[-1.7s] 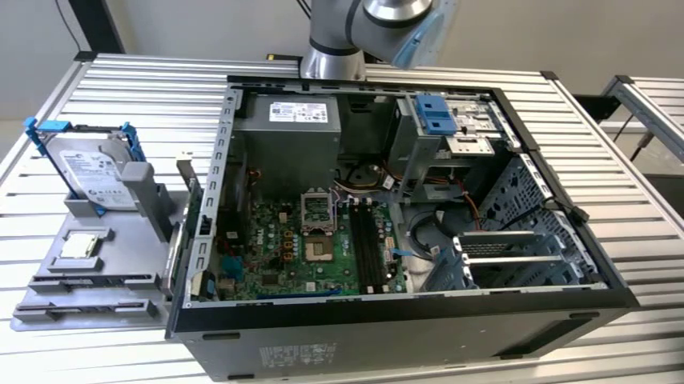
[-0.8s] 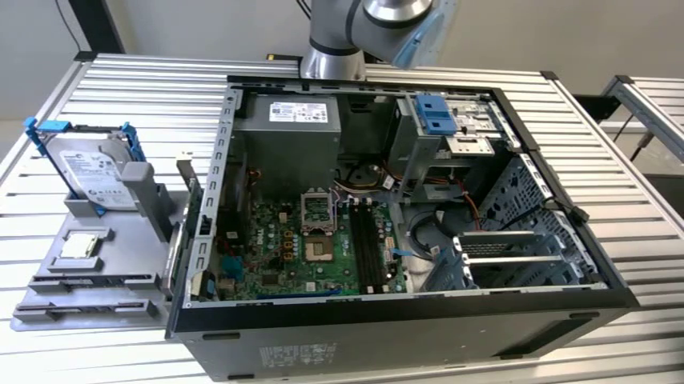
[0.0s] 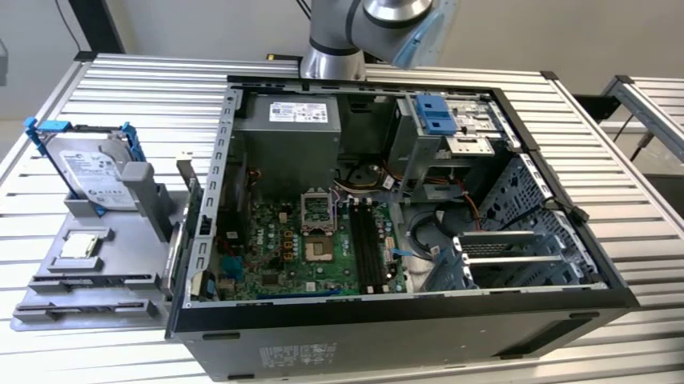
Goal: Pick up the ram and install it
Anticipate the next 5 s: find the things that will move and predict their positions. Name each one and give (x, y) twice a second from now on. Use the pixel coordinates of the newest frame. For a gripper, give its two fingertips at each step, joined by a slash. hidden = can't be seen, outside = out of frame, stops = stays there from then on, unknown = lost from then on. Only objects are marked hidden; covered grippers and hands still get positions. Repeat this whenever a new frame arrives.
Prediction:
black two-finger gripper: outside outside (9, 212)/(0, 258) (16, 217)/(0, 262) (22, 221)/(2, 266) (28, 225)/(7, 270) (33, 229)/(14, 274) (38, 232)/(18, 277) (42, 236)/(22, 281) (45, 239)/(27, 284) (49, 243)/(31, 287)

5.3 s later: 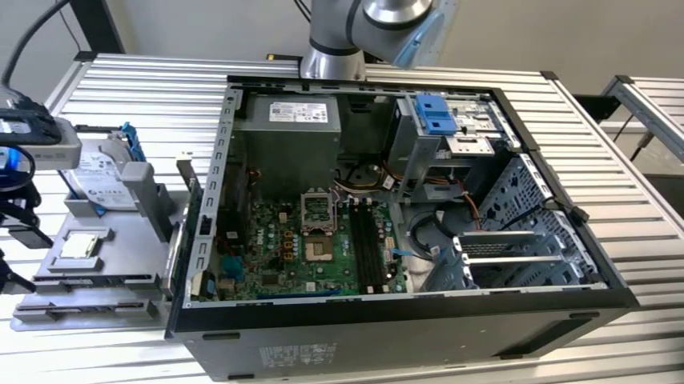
black two-finger gripper: (51, 245)/(34, 289) (55, 249)/(39, 292) (61, 253)/(45, 295) (64, 257)/(49, 300) (67, 262)/(52, 305) (69, 267)/(55, 310) (72, 272)/(58, 314) (75, 278)/(61, 319) (78, 282)/(64, 324) (81, 285)/(68, 326) (84, 287)/(72, 327)

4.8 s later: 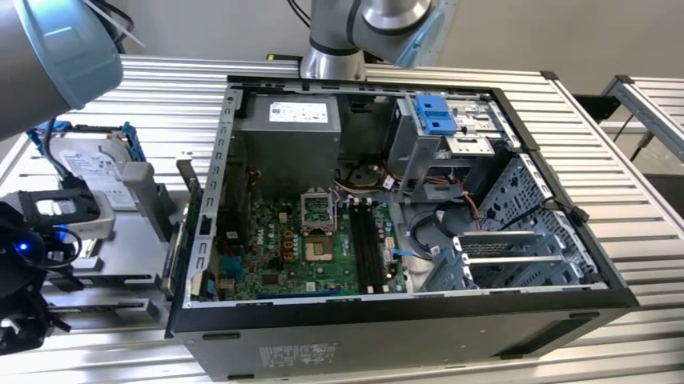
black two-finger gripper: (82, 287)/(71, 327) (86, 287)/(75, 326) (89, 287)/(77, 325) (90, 287)/(78, 325) (88, 293)/(80, 319) (87, 297)/(81, 315) (86, 298)/(82, 312) (86, 299)/(82, 310) stops

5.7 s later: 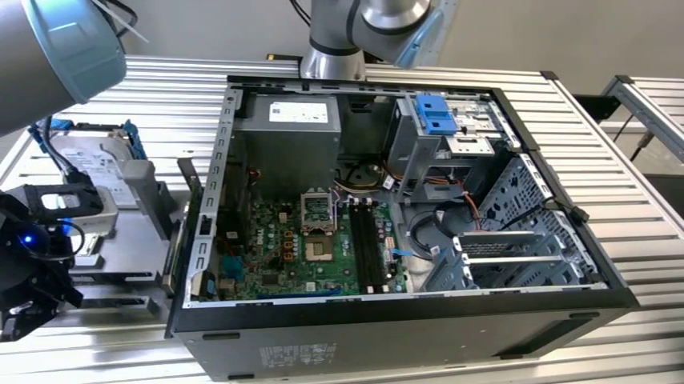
RAM stick: (82, 303) (78, 299) (73, 295) (68, 289) (61, 281) (55, 273) (48, 265) (42, 257) (26, 244) (14, 230) (5, 218)
black two-finger gripper: (82, 298)/(79, 304) (77, 294)/(74, 300) (72, 290)/(69, 297) (65, 285)/(62, 291) (55, 276)/(52, 283) (45, 268)/(41, 275) (35, 259)/(31, 266) (25, 251)/(20, 258) (9, 235)/(6, 243) outside outside

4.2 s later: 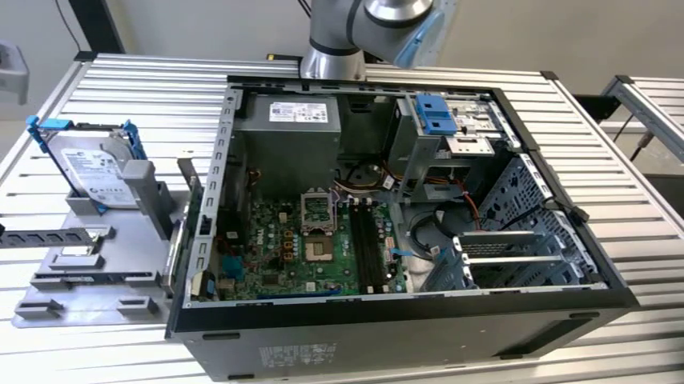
RAM stick: (20, 239) (10, 224) (4, 215) (2, 210) (16, 210) (30, 209) (48, 209) (69, 208) (86, 208) (107, 207) (128, 207)
black two-finger gripper: (3, 229)/(0, 237) outside outside outside outside (12, 198)/(7, 207) (29, 198)/(24, 207) (55, 198)/(51, 207) (75, 198)/(71, 207) (101, 197)/(97, 206) (126, 196)/(121, 206)

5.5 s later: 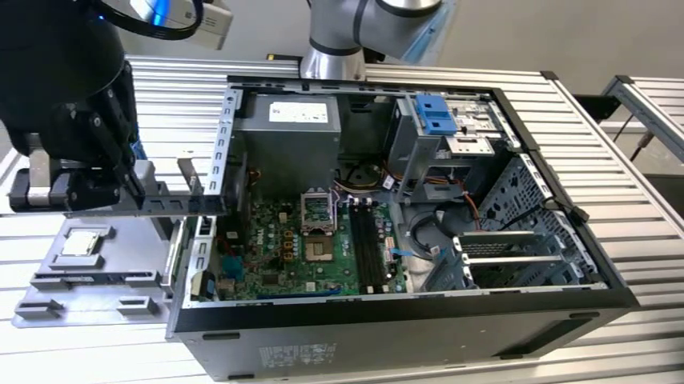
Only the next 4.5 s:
RAM stick: (144, 206) (155, 205) (160, 205) (164, 204) (177, 204) (196, 203) (220, 202) (244, 201) (268, 200) (285, 199)
black two-finger gripper: (143, 195)/(139, 205) (155, 195)/(151, 205) (161, 194)/(157, 205) (165, 194)/(161, 204) (175, 194)/(172, 204) (191, 193)/(188, 203) (212, 192)/(209, 203) (236, 191)/(234, 202) (261, 190)/(260, 201) (282, 190)/(281, 201)

